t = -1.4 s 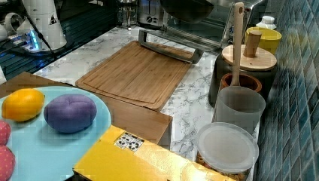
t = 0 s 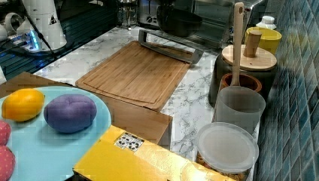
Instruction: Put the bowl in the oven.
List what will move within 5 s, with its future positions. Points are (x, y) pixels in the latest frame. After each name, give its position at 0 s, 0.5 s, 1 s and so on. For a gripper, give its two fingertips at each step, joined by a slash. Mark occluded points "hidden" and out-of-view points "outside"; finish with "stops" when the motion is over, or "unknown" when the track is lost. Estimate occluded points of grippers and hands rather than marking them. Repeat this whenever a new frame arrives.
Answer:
black bowl: (179, 22) (173, 26) (182, 24) (190, 21) (196, 21) (201, 21) (205, 22) (205, 22) (205, 25) stops
robot gripper: (162, 23)/(168, 20) (157, 27)/(162, 23) (166, 25)/(172, 21) (176, 22)/(181, 19) (183, 22)/(187, 19) (189, 22)/(193, 19) (192, 23)/(197, 20) (192, 23)/(197, 20) (189, 24)/(199, 21) (184, 18)/(201, 17) outside

